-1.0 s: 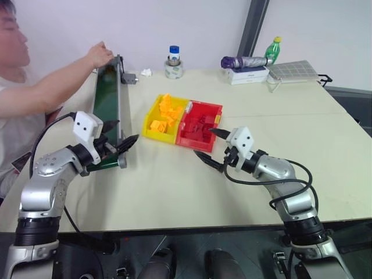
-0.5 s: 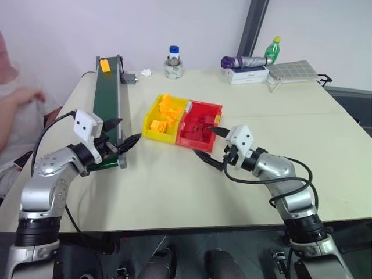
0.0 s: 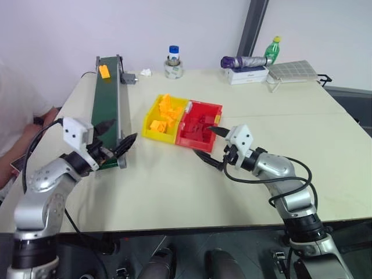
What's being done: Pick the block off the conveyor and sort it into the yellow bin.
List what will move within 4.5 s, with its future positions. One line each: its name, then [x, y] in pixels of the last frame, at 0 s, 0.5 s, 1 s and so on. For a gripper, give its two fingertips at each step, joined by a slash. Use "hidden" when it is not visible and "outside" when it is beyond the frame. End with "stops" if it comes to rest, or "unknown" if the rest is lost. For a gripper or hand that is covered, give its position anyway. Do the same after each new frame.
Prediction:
yellow toy block: [104, 71] [106, 78] [105, 86] [104, 94] [104, 103] [102, 112] hidden [119, 109] hidden [165, 108]
left gripper: [116, 119]/[137, 133] [88, 139]/[118, 145] [85, 136]/[116, 139] [82, 133]/[113, 132] [79, 128]/[110, 125] [83, 109]/[115, 107] [100, 117]/[113, 116] [113, 108]/[126, 105] [158, 98]/[181, 95] [155, 103]/[177, 108]

